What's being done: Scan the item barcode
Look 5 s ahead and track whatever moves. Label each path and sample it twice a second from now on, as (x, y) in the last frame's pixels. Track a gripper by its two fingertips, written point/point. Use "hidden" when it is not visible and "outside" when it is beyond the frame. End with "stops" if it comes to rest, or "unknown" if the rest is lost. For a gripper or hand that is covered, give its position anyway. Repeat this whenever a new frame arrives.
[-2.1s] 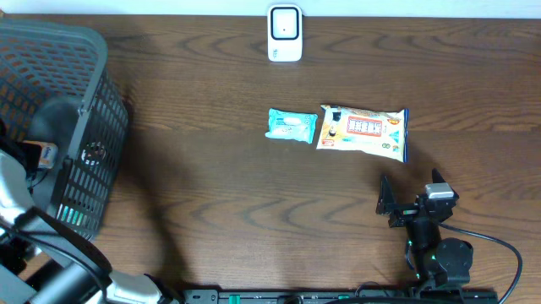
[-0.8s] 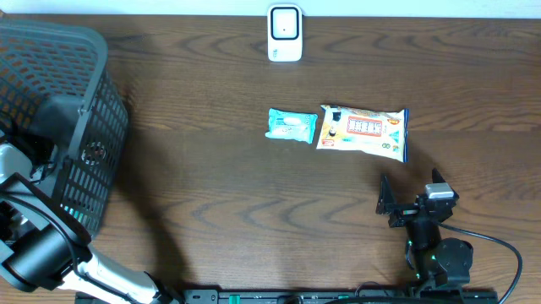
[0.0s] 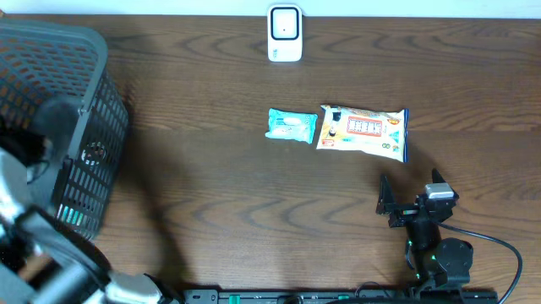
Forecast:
small orange tissue pack: (36, 149) (7, 92) (185, 55) (242, 90) (243, 114) (241, 118) stops
robot's left gripper: (30, 149)/(31, 147) (11, 97)/(11, 95) (198, 68)/(199, 68) (240, 99)/(242, 99) (234, 119)/(240, 119) (232, 107)/(243, 108) (137, 48)/(162, 44) outside (13, 197)/(26, 167) (41, 209)/(57, 178) (60, 219)/(75, 192)

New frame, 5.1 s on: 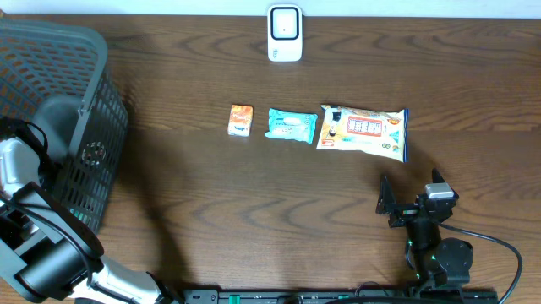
small teal tissue pack: hidden hidden (62, 199) hidden (79, 74) (236, 78) (256, 87) (265, 93) stops
robot's left gripper: (61, 217)/(74, 192) (68, 215)/(74, 205) (61, 200)/(62, 198) outside (88, 62)/(90, 60) (246, 80)/(248, 80) (262, 83)/(264, 83) (262, 92)/(269, 93) (255, 72)/(276, 74) (124, 20)/(157, 15) outside/(14, 86)

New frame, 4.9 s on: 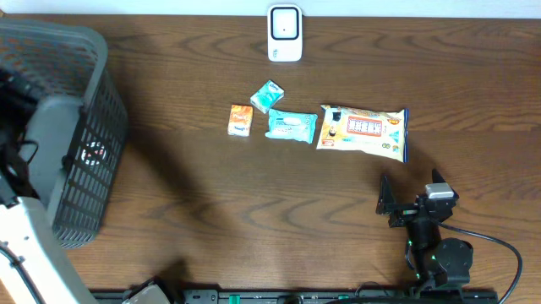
dark green box with round white label: (93, 153) (93, 153) (93, 153) (93, 153) (93, 153) (93, 153) (93, 153) (93, 153) (95, 156) (90, 164) (90, 164)
robot's left gripper: outside/(18, 75) (23, 145)/(42, 101) (45, 162)/(62, 121) (63, 161)/(80, 124) (53, 168)/(66, 129) (48, 168)/(64, 131) (55, 146)/(84, 118) (65, 153)/(96, 130) (80, 160)/(110, 141) (76, 165)/(99, 149) (75, 176)/(104, 151)

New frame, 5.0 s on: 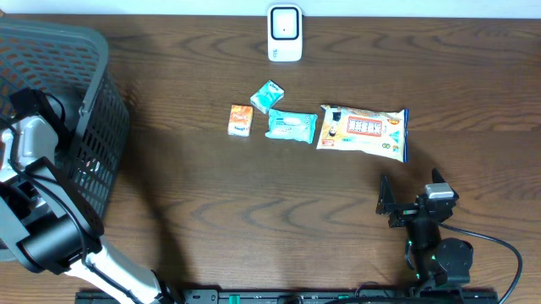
dark green box with round white label: (90, 164) (89, 166) (88, 169) (52, 137) (43, 104) (125, 93) (230, 115) (262, 140) (264, 148) stops
robot's left gripper: (75, 176)/(104, 151) (82, 176)/(101, 158) (81, 178)/(100, 161) (32, 142)/(55, 120) (8, 115)/(35, 89) (118, 86)/(137, 72) (233, 106)/(258, 101) (256, 137)/(282, 137) (253, 147)/(278, 148) (252, 144)/(281, 144) (218, 110)/(255, 105)

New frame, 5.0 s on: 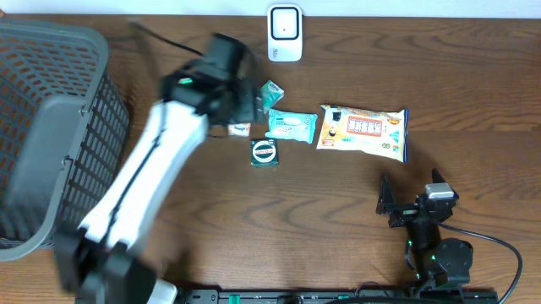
robot's left gripper: (218, 110)/(255, 105) (157, 118)/(202, 102) stops
robot's right gripper: (385, 175)/(431, 171) (385, 175)/(431, 171) (385, 175)/(431, 171) (385, 175)/(431, 171) (385, 175)/(431, 171) (389, 171)/(436, 167) (413, 167)/(469, 162) (457, 192)/(524, 191) (457, 107)/(530, 105) (394, 71)/(448, 56) (353, 117)/(389, 91)

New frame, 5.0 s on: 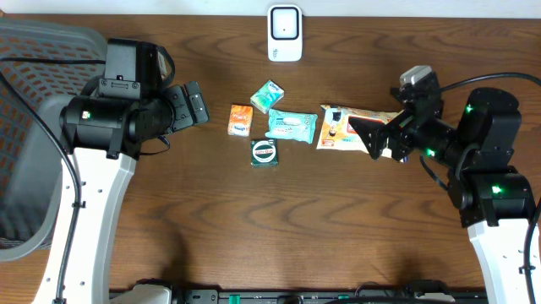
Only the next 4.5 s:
robot's right gripper: (353, 117)/(389, 91) (367, 81)/(402, 80) (381, 80)/(404, 110) (368, 96)/(383, 130) (356, 115)/(368, 138) (356, 131)/(368, 151) (394, 112)/(405, 134) (346, 129)/(359, 142) (340, 145)/(353, 158) (353, 151)/(359, 159)

